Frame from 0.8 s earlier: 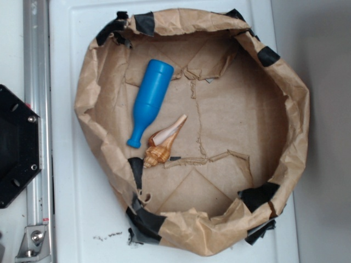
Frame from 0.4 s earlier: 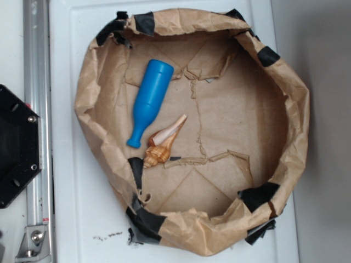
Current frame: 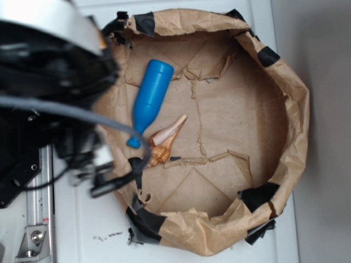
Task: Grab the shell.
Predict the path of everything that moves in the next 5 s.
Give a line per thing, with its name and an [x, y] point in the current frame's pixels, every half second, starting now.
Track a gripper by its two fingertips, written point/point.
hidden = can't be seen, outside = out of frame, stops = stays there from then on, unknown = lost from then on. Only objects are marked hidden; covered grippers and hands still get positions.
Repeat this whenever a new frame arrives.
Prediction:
orange spiral seashell: [163, 143] [163, 143] hidden hidden hidden [197, 125] hidden hidden [182, 134] [183, 125] [185, 111]
blue plastic bottle: [150, 100] [150, 100] [152, 102] [171, 106] [177, 102] [177, 97] [181, 99] [181, 99] [164, 85] hidden hidden
black robot gripper: [65, 112]/[88, 155] [129, 111]/[154, 155] [143, 123]/[166, 171] [160, 123]/[178, 173] [169, 110]/[184, 157] [174, 96]/[186, 140] [178, 96]/[181, 144] [183, 101]/[176, 150] [186, 113]/[180, 151] [190, 111]/[183, 142] [193, 100]/[188, 127]

